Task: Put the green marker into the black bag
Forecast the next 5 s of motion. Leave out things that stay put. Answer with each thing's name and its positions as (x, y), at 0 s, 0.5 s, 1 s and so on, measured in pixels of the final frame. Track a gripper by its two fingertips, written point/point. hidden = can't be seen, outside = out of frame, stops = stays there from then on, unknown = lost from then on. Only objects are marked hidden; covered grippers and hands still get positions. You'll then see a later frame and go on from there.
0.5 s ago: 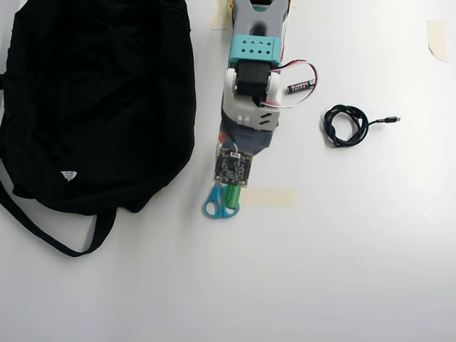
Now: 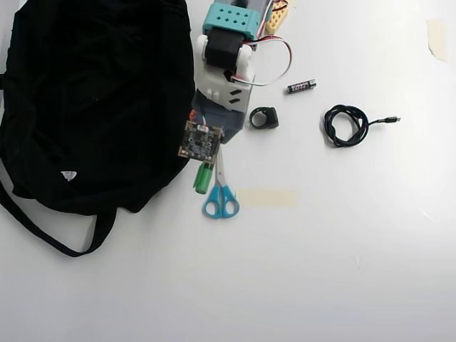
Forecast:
green marker: (211, 157) (155, 105) (99, 52) (119, 49) (131, 63) stops
gripper: (222, 150)/(217, 151) (169, 109)/(163, 109) (96, 40)/(90, 37) (102, 50)/(96, 47) (137, 106)/(136, 106) (289, 124)/(289, 125) (271, 107)/(271, 107) (263, 101)/(263, 101) (257, 84)/(257, 84) (261, 84)/(261, 84) (264, 84)/(264, 84)

